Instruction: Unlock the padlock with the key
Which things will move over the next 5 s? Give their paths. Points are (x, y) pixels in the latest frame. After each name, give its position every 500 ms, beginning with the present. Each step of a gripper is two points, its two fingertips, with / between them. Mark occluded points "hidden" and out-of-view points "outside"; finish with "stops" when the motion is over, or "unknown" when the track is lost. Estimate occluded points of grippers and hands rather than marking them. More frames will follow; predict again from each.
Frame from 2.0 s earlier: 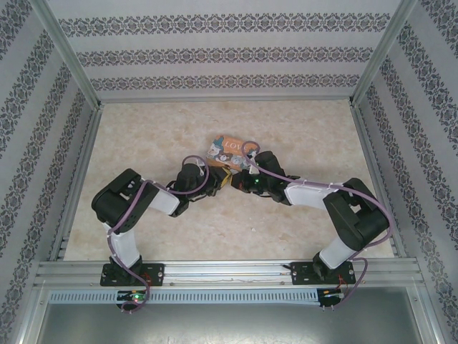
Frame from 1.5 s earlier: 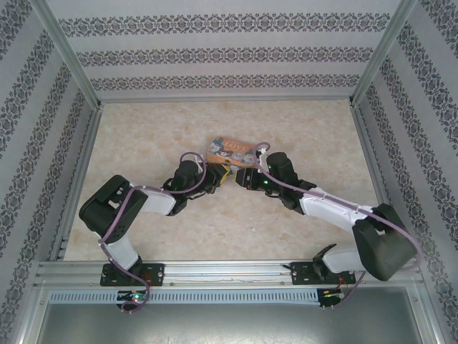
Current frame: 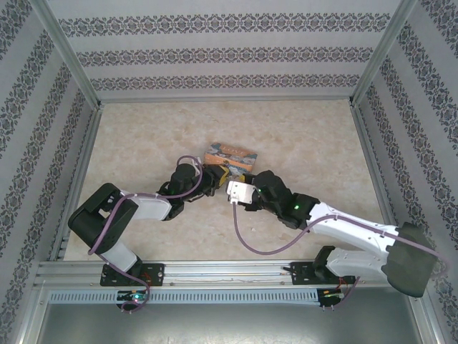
orange LOVE tin box: (230, 159) (230, 159) (230, 159) (230, 159) (230, 158) (230, 157) (230, 156) (231, 157) (231, 158) (233, 161) (237, 165)
small blue padlock: (228, 171) (227, 171) (227, 171) (227, 171) hidden hidden hidden (228, 176) (229, 177) (237, 177) (246, 181)
robot's left gripper: (227, 173)/(227, 171) (227, 173)/(227, 171) (227, 173)/(227, 171) (228, 174)/(228, 173) (228, 174)/(228, 173) (227, 173)/(228, 172) (227, 173)/(227, 172) (227, 179)/(228, 177) (228, 181)/(229, 179) (224, 178)/(226, 173) (208, 163)/(213, 157)
robot's right gripper: (238, 191)/(241, 180) (235, 190)/(237, 181) (233, 183)/(234, 176) (231, 181)/(232, 176) (231, 180)/(232, 177) (231, 178)/(231, 178) (230, 178)/(230, 178) (230, 184)/(230, 184) (231, 185)/(231, 185) (235, 184)/(235, 184) (245, 185)/(245, 185)

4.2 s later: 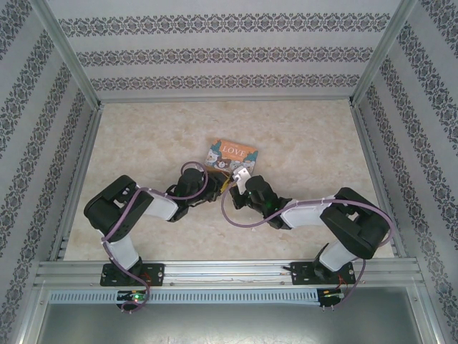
orange LOVE tin box: (231, 158) (234, 163) (239, 167) (242, 169) (242, 169) (242, 170) (242, 170) (242, 170) (241, 169) (239, 166) (237, 165)
small blue padlock: (230, 178) (241, 177) (249, 184) (251, 187) (250, 190) (248, 193) (247, 193) (247, 193) (245, 192) (241, 187) (242, 186)
small silver key with ring: hidden hidden hidden hidden (255, 196) (250, 201) (249, 202) (247, 202) (245, 201) (243, 196) (242, 195)
robot's left gripper: (227, 181)/(228, 178) (220, 174)/(222, 169) (199, 161)/(207, 155) (185, 159)/(195, 154) (181, 158)/(192, 152) (180, 158)/(191, 152) (179, 162)/(190, 155) (194, 170)/(205, 162) (211, 174)/(220, 166) (214, 174)/(222, 167) (213, 177)/(220, 170)
robot's right gripper: (231, 185)/(231, 185) (238, 183)/(238, 183) (252, 188)/(252, 188) (255, 192)/(255, 192) (253, 197)/(253, 197) (252, 201)/(256, 203) (252, 194)/(266, 199) (246, 196)/(261, 198) (239, 185)/(253, 186) (238, 179)/(250, 178) (241, 186)/(250, 185)

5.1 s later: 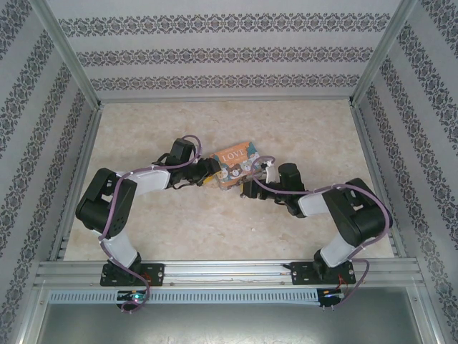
small blue padlock: (242, 186) (243, 186) (243, 186) (244, 186) (245, 185) (247, 185) (248, 182) (251, 176) (256, 170) (263, 167) (265, 171)
small silver key with ring: (242, 195) (242, 195) (243, 195) (245, 194) (246, 194) (247, 194) (248, 192) (249, 186) (253, 179) (258, 176) (261, 180)
robot's right gripper: (241, 186)/(250, 185) (242, 185)/(248, 185) (242, 183)/(246, 183) (243, 183)/(245, 183) (244, 183)/(245, 183) (247, 183)/(247, 184) (248, 182)/(249, 182) (252, 174)/(252, 174) (258, 166)/(259, 166) (262, 165)/(263, 165) (267, 162)/(267, 163)

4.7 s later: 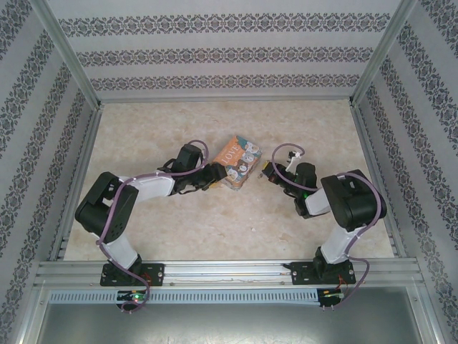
small blue padlock: (265, 167) (265, 174) (265, 182) (262, 193) (256, 208) (253, 213) (251, 215) (250, 218) (249, 221) (246, 223) (244, 224)
small silver key with ring: (260, 176) (261, 184) (262, 192) (260, 203) (255, 217) (252, 222) (251, 224) (249, 226) (248, 229) (246, 231) (244, 233)
robot's left gripper: (218, 181)/(226, 176) (212, 176)/(221, 170) (191, 165)/(202, 160) (167, 159)/(184, 155) (151, 157)/(175, 158) (153, 154)/(178, 166) (159, 169)/(182, 185) (167, 172)/(187, 189) stops
robot's right gripper: (265, 164)/(265, 164) (268, 162)/(269, 162) (267, 169)/(268, 170) (261, 190)/(261, 190) (252, 205)/(253, 205) (249, 210)/(249, 210) (247, 211)/(247, 211) (245, 214)/(246, 214) (244, 218)/(244, 218) (242, 221)/(242, 221) (239, 221)/(242, 222)

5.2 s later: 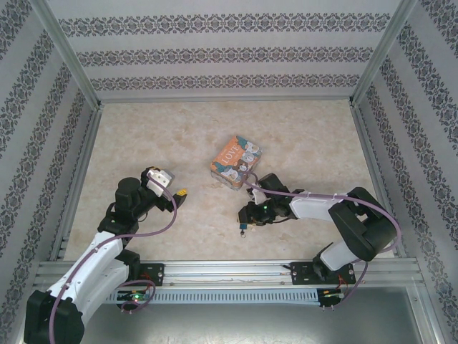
robot's left gripper: (164, 171)/(184, 189) (164, 171)/(184, 189) (164, 173)/(184, 191) (164, 175)/(184, 192) (164, 175)/(184, 192) (164, 175)/(184, 192) (163, 174)/(183, 191) (162, 174)/(183, 191) (145, 170)/(170, 180) (126, 174)/(153, 176) (127, 172)/(154, 173)
robot's right gripper: (239, 221)/(243, 222) (239, 219)/(245, 220) (244, 212)/(253, 212) (258, 192)/(271, 191) (273, 176)/(297, 173) (291, 166)/(317, 164) (295, 167)/(319, 166) (295, 161)/(319, 161) (298, 154)/(322, 155) stops

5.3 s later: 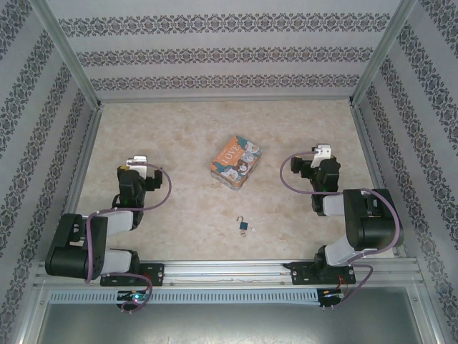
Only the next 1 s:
robot's left gripper: (129, 166)/(155, 167) (135, 170)/(159, 170) (132, 157)/(157, 156)

